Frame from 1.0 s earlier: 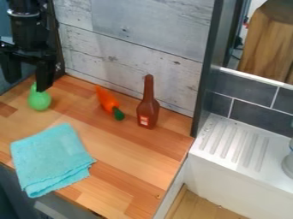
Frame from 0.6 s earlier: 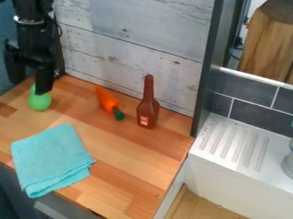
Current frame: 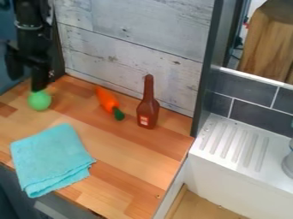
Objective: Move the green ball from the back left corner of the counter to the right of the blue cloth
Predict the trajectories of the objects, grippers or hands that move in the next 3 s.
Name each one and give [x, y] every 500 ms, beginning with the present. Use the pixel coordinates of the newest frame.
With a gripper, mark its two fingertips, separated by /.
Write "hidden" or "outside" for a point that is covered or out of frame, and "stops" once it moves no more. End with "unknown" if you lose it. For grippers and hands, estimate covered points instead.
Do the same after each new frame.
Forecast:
green pear-shaped ball: [39, 98] [39, 98] [38, 93] [41, 85] [73, 96] [111, 140] [125, 160]
black robot gripper: [15, 79]/[38, 91] [21, 87]/[41, 98] [24, 85]/[39, 92] [29, 77]/[41, 82] [57, 87]/[70, 95] [98, 130]/[109, 140] [114, 150]/[124, 161]

